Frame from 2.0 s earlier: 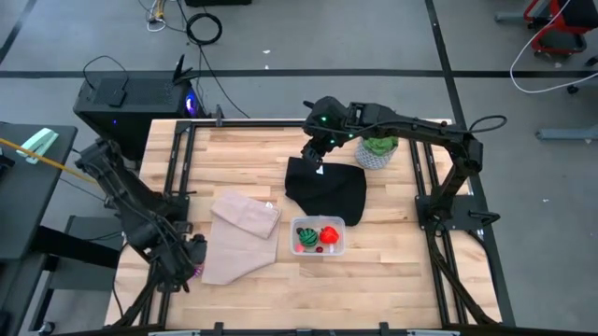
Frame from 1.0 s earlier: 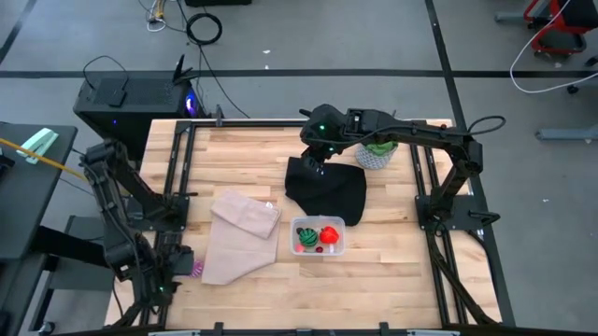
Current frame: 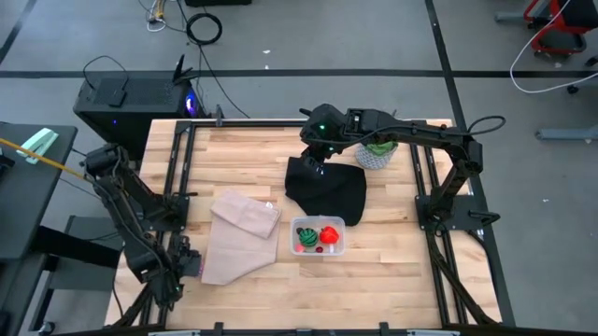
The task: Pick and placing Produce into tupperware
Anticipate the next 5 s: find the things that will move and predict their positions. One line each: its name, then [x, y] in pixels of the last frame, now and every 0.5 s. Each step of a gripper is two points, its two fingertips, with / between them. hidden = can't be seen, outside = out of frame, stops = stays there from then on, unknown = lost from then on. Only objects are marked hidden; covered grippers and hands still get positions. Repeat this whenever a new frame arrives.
purple striped toy onion: [195, 269] [195, 269] [195, 269] [195, 269] [195, 269] [195, 270] [195, 271] [194, 271] [189, 263] [187, 253] [212, 232]
robot's left gripper: [188, 260]/[184, 286] [190, 259]/[186, 285] [194, 259]/[191, 285] [193, 259]/[192, 285] [195, 260]/[194, 285] [196, 259]/[195, 284] [197, 264]/[195, 287] [195, 267]/[194, 284] [188, 261]/[186, 278] [190, 247]/[187, 265] [217, 222]/[215, 240]

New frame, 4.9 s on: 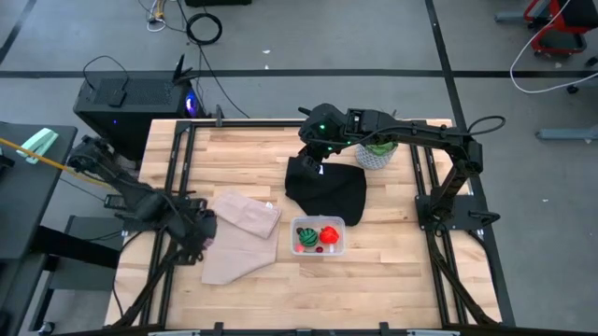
purple striped toy onion: [203, 239] [236, 212] [271, 207] [306, 202] [325, 206] [328, 198] [337, 192] [341, 194] [330, 210] [319, 226] hidden
robot's left gripper: [210, 231]/[206, 249] [241, 202]/[241, 222] [285, 185]/[286, 206] [313, 184]/[314, 205] [332, 198]/[332, 218] [334, 187]/[334, 206] [341, 184]/[343, 202] [347, 181]/[349, 200] [337, 201]/[334, 220] [325, 214]/[321, 233] [323, 212]/[319, 230]
robot's right gripper: [296, 159]/[298, 155] [298, 157]/[300, 153] [302, 152]/[304, 148] [311, 145]/[313, 141] [314, 139]/[316, 136] [329, 139]/[330, 136] [345, 135]/[345, 134] [353, 146]/[354, 145] stops

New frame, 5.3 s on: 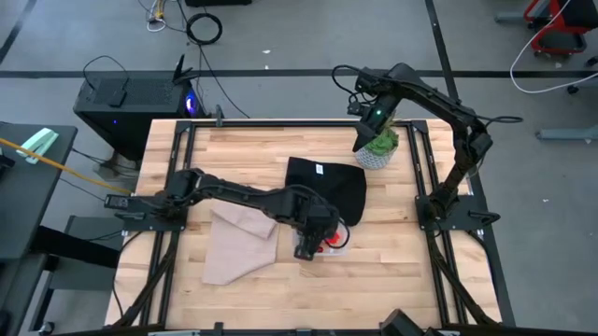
robot's left gripper: [322, 225]/[319, 242] [321, 227]/[320, 244] [321, 228]/[320, 246] [322, 227]/[320, 246] [349, 229]/[348, 243] [388, 207]/[388, 207] [324, 127]/[324, 128] [329, 149]/[329, 149] [278, 152]/[278, 152] [224, 157]/[224, 157] [207, 163]/[207, 163]
robot's right gripper: [353, 152]/[354, 151] [352, 153]/[353, 153] [352, 153]/[353, 153] [352, 153]/[353, 153] [352, 153]/[353, 153] [352, 153]/[353, 153] [352, 153]/[353, 153] [351, 152]/[352, 151] [345, 147]/[345, 146] [340, 144]/[341, 143] [337, 149]/[338, 148]

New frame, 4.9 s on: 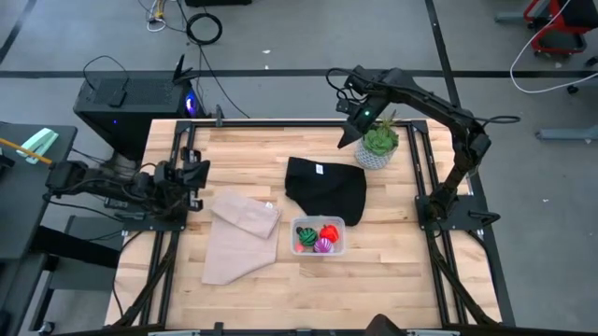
robot's left gripper: [208, 162]/[208, 162] [214, 170]/[214, 171] [217, 176]/[217, 176] [214, 178]/[214, 178] [222, 190]/[222, 191] [230, 195]/[229, 195] [231, 186]/[231, 186] [233, 196]/[233, 196] stops
robot's right gripper: [338, 148]/[339, 147] [335, 148]/[336, 148] [332, 151]/[333, 150] [330, 149]/[331, 148] [329, 147]/[330, 146] [327, 150]/[328, 149] [325, 149]/[326, 148] [325, 149]/[326, 148] [326, 147]/[326, 147] [363, 116]/[363, 116] [407, 130]/[407, 130]

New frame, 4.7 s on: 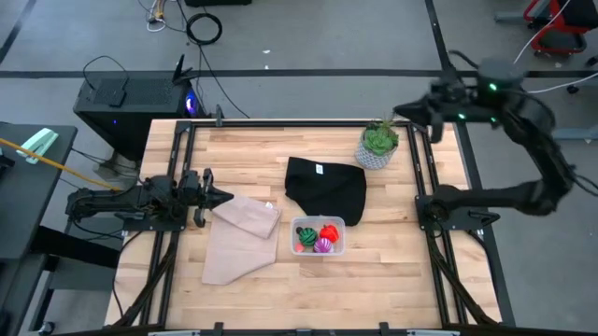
robot's right gripper: [391, 111]/[391, 111] [407, 132]/[407, 132] [411, 124]/[411, 124] [404, 130]/[404, 130] [391, 139]/[391, 139] [380, 153]/[380, 153] [375, 165]/[375, 165] [372, 198]/[372, 198] [373, 203]/[373, 203] [370, 204]/[370, 204] [371, 195]/[371, 195]

